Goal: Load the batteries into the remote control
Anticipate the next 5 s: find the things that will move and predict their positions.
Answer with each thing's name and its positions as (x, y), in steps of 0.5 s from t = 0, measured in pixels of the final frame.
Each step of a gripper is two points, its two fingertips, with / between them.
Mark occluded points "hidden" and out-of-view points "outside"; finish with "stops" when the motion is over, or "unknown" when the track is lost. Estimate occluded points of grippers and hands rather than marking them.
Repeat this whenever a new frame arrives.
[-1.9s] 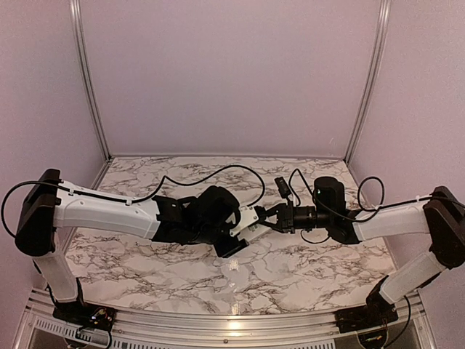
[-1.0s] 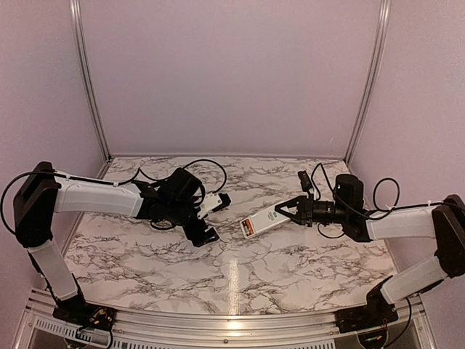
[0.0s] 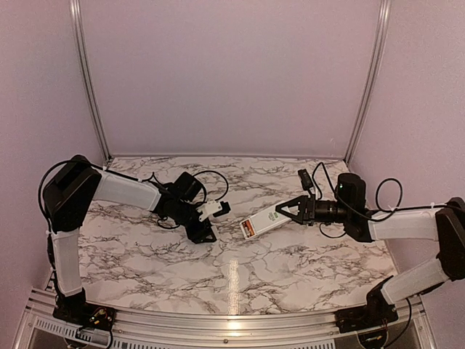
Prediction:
white remote control: (265, 220) (264, 224) (260, 225) (257, 227) (256, 227) (256, 229) (257, 228) (258, 227) (256, 223) stops
white battery cover: (212, 235) (214, 236) (223, 232) (230, 231) (233, 233) (236, 234) (237, 233) (238, 232) (236, 231) (236, 230) (237, 226)
red and orange battery: (249, 228) (249, 231) (245, 231) (242, 233) (240, 232) hidden hidden hidden hidden hidden hidden
robot's left gripper: (210, 228)/(214, 240) (211, 230)/(215, 244) (222, 219)/(226, 237) (228, 221)/(233, 240) (230, 223)/(235, 242) (233, 225)/(238, 243) (232, 223)/(238, 242) (233, 223)/(239, 241) (227, 231)/(234, 251) (224, 226)/(232, 252) (217, 213)/(230, 244)
robot's right gripper: (277, 208)/(277, 209) (275, 211)/(275, 213) (274, 213)/(274, 214) (268, 214)/(268, 216) (267, 213)/(267, 215) (267, 216)/(267, 218) (268, 214)/(268, 217) (269, 213)/(269, 216) (269, 209)/(268, 211) (268, 211)/(268, 213) (271, 207)/(271, 209)

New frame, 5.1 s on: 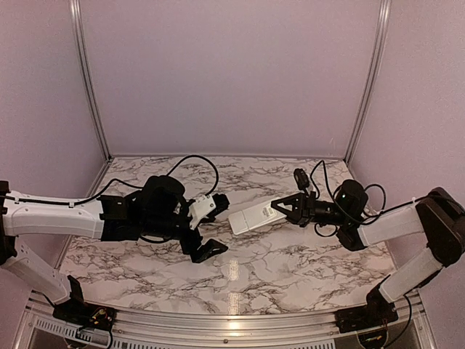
white remote control: (258, 216) (258, 214) (257, 212) (256, 212) (258, 221) (258, 232) (250, 249) (245, 259) (245, 255) (245, 240) (246, 225)
white battery cover: (238, 222) (238, 221) (237, 219) (237, 220) (237, 226) (236, 233) (228, 246) (223, 254) (223, 248) (225, 231) (227, 214)
robot's left gripper: (213, 219)/(226, 248) (224, 211)/(234, 216) (232, 221)/(239, 222) (238, 220)/(239, 220) (240, 224)/(241, 225) (238, 232)/(239, 234) (230, 247)/(230, 249) (227, 251)/(227, 254) (228, 244)/(229, 251) (210, 197)/(219, 205) (207, 194)/(216, 199)
robot's right gripper: (272, 204)/(272, 206) (273, 201)/(272, 202) (273, 199)/(271, 200) (271, 200)/(270, 201) (274, 200)/(269, 203) (262, 231)/(259, 229) (260, 245)/(257, 243) (249, 260)/(247, 258) (247, 259)/(246, 258) (250, 237)/(250, 238) (248, 224)/(247, 225)

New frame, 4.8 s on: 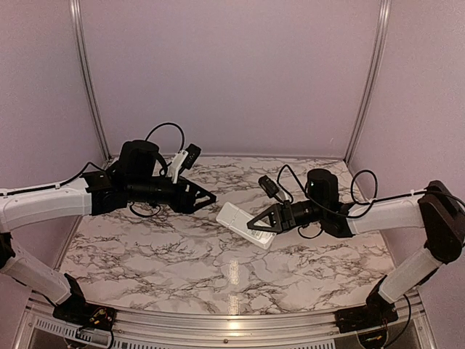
white remote control: (246, 226) (246, 223) (246, 222) (249, 225) (249, 224) (249, 222) (248, 231) (244, 242) (242, 241) (241, 239) (236, 223)
white battery cover: (227, 214) (227, 212) (227, 210) (230, 214) (230, 212) (230, 210) (229, 221) (225, 236) (223, 234) (222, 233) hidden
robot's left gripper: (205, 193)/(215, 199) (215, 204)/(222, 209) (222, 204)/(224, 206) (226, 209)/(227, 210) (225, 209)/(229, 212) (198, 190)/(213, 216) (190, 197)/(204, 233) (210, 217)/(215, 250) (227, 232)/(227, 251) (227, 236)/(227, 241) (227, 224)/(228, 230)
robot's right gripper: (249, 225)/(248, 226) (247, 223)/(246, 224) (247, 221)/(247, 222) (249, 223)/(249, 225) (251, 224)/(250, 226) (250, 220)/(249, 221) (248, 230)/(247, 233) (245, 238)/(245, 242) (242, 238)/(242, 242) (241, 237)/(241, 241) (257, 212)/(252, 224)

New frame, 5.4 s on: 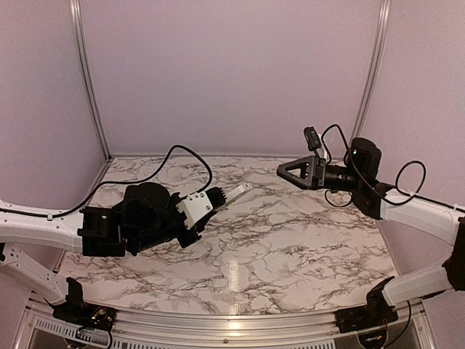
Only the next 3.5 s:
white remote control: (226, 200) (212, 186) (224, 220) (220, 221) (215, 227) (210, 233) stops
robot's left gripper: (211, 206)/(214, 211) (203, 195)/(207, 197) (216, 228)/(218, 228) (215, 228)/(217, 227) (210, 237)/(213, 235) (199, 237)/(211, 231) (179, 192)/(203, 189) (140, 190)/(165, 186)
robot's right gripper: (279, 168)/(278, 172) (288, 166)/(296, 160) (286, 172)/(295, 165) (281, 177)/(290, 171) (278, 180)/(285, 175) (276, 182)/(283, 177) (267, 186)/(276, 184) (262, 206)/(276, 203)

